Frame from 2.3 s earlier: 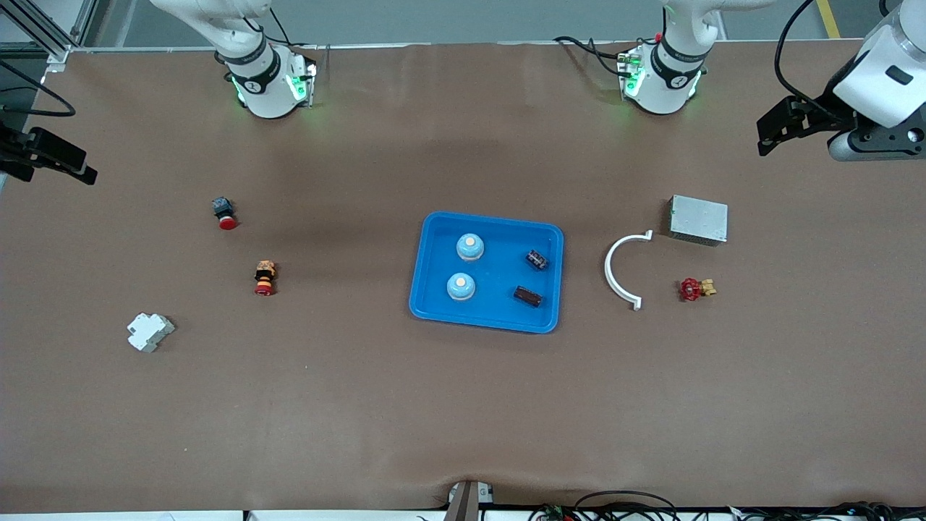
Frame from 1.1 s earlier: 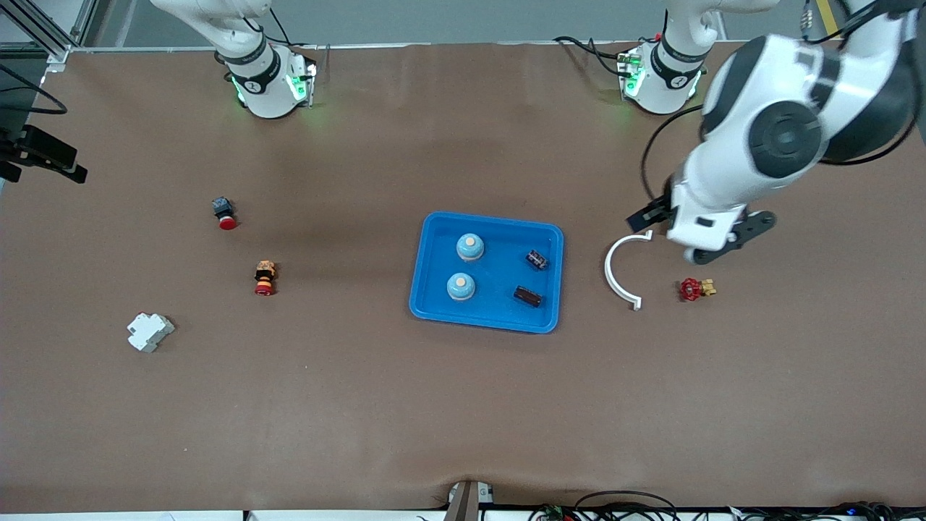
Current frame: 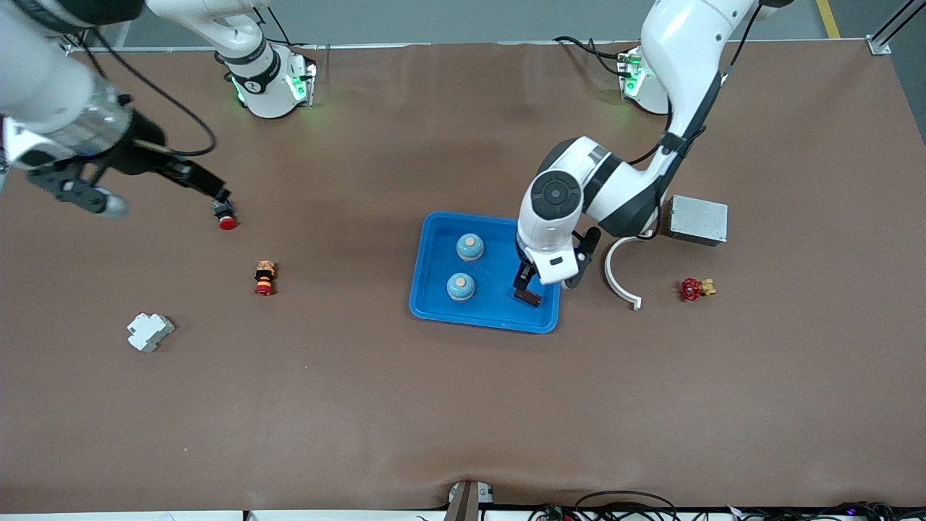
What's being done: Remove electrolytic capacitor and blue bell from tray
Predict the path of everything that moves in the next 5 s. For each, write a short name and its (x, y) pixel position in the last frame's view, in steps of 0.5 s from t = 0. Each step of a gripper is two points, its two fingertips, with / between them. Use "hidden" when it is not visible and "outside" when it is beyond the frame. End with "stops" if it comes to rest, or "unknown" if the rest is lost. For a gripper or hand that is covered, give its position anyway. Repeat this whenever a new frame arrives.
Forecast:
light blue bell: (470, 247) (470, 247) (470, 247) (470, 247) (470, 247) (470, 247) (470, 247) (470, 247) (470, 248) (467, 249) (436, 249)
robot's left gripper: (523, 281)/(540, 245) (530, 281)/(544, 247) (536, 266)/(544, 249) (538, 264)/(543, 252) (597, 264)/(604, 251) (640, 269)/(648, 256) (641, 273)/(648, 261) (647, 280)/(655, 269) (645, 293)/(664, 265) (631, 302)/(650, 266) (571, 302)/(585, 268)
robot's right gripper: (184, 178)/(227, 197) (283, 161)/(323, 183) (356, 146)/(394, 168) (404, 173)/(435, 198) (433, 200)/(460, 227) (446, 219)/(470, 246) (449, 226)/(473, 252) (455, 231)/(478, 257) (461, 235)/(478, 255) (462, 237)/(478, 255) (437, 232)/(457, 247)

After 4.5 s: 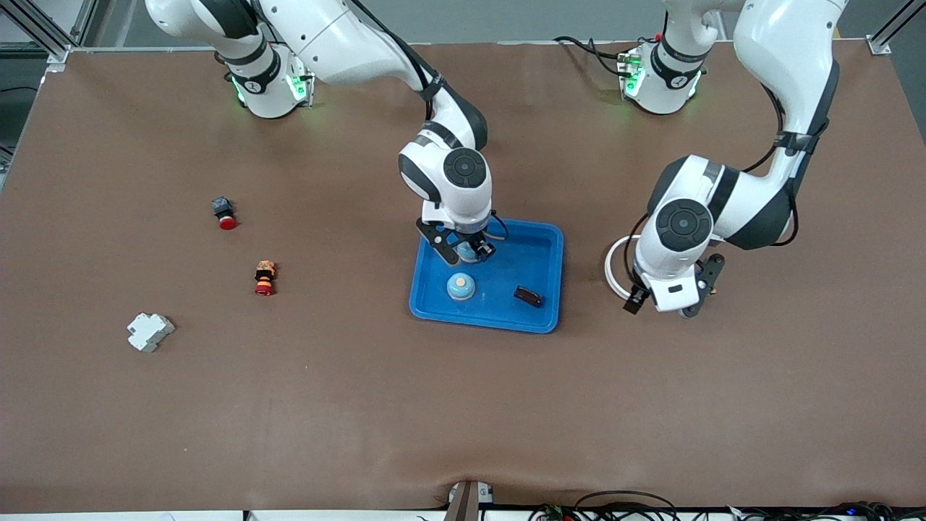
light blue bell: (469, 249) (437, 249) (381, 249) (305, 255) (256, 262) (224, 262) (211, 263) stops
dark brown capacitor: (528, 297) (528, 297) (528, 297) (528, 297) (528, 298) (527, 300) (560, 299) (629, 293) (690, 289) (722, 291) (729, 295)
robot's left gripper: (634, 302)/(653, 267) (574, 302)/(589, 267) (536, 313)/(545, 283) (523, 306)/(531, 282) (518, 302)/(523, 285) (520, 307)/(524, 296) (548, 304)/(554, 292) (629, 295)/(636, 284) (693, 291)/(702, 281) (724, 290)/(735, 282) (728, 296)/(740, 292)
robot's right gripper: (463, 238)/(478, 255) (439, 232)/(459, 247) (366, 238)/(392, 248) (291, 245)/(319, 250) (235, 259)/(262, 259) (208, 260)/(234, 257) (191, 259)/(216, 256) (202, 267)/(226, 263) (201, 265)/(231, 262) stops

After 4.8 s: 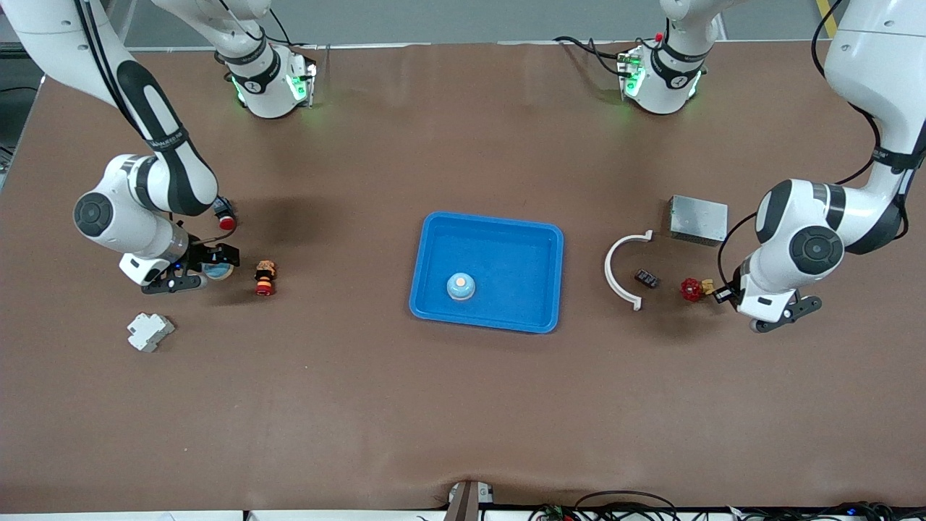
robot's left gripper: (726, 295)/(737, 289) (729, 298)/(742, 295) (729, 297)/(743, 297) (728, 301)/(742, 302) (727, 306)/(752, 307) (741, 299)/(790, 297) (805, 284)/(865, 275) (810, 272)/(872, 263) (791, 236)/(859, 229) (774, 196)/(837, 188) (773, 173)/(833, 166)
robot's right gripper: (200, 267)/(235, 262) (242, 247)/(279, 252) (350, 213)/(382, 231) (404, 219)/(432, 244) (428, 243)/(453, 270) (435, 257)/(458, 285) (445, 267)/(467, 296) (448, 269)/(470, 297) (448, 279)/(463, 297) (450, 278)/(465, 297) (437, 272)/(455, 291)

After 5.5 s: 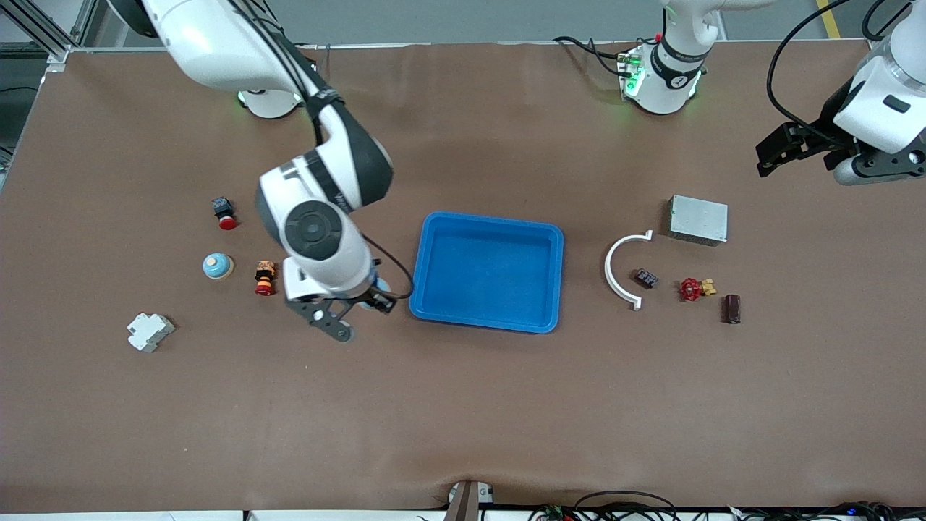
light blue bell: (375, 294) (301, 312) (228, 330) (200, 328) stops
robot's right gripper: (354, 290)/(378, 306) (268, 314)/(296, 323) (213, 332)/(240, 335) (180, 331)/(207, 331) (181, 326)/(205, 326) (187, 327)/(211, 326) (186, 327)/(211, 327) (180, 327)/(215, 327) (163, 313)/(200, 311) (119, 272)/(163, 267) (116, 244)/(166, 241)

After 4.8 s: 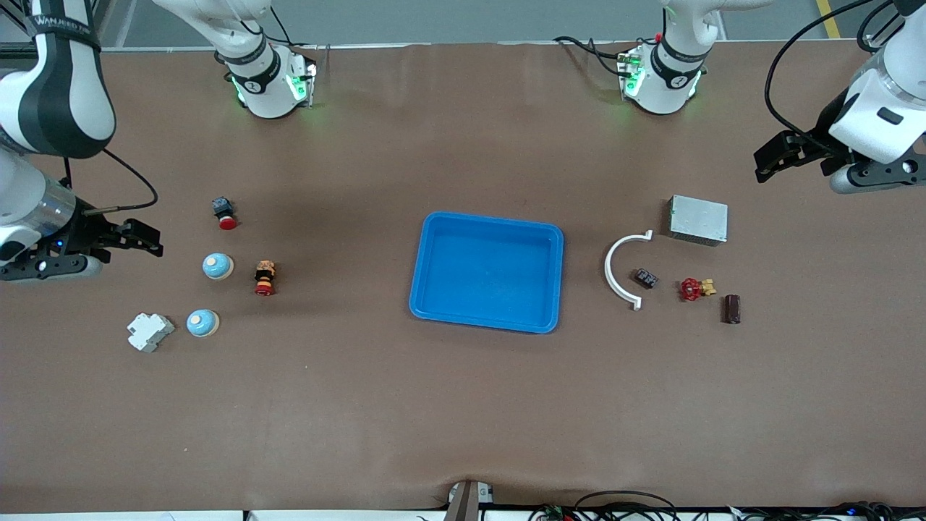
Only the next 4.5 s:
robot's right gripper: (110, 258)/(159, 252) (121, 224)/(174, 222) (81, 199)/(140, 197) (64, 189)/(124, 188) (35, 179)/(97, 177) (10, 162)/(76, 161) (4, 153)/(69, 154) (2, 146)/(67, 148) (9, 142)/(74, 145) (11, 142)/(75, 145)

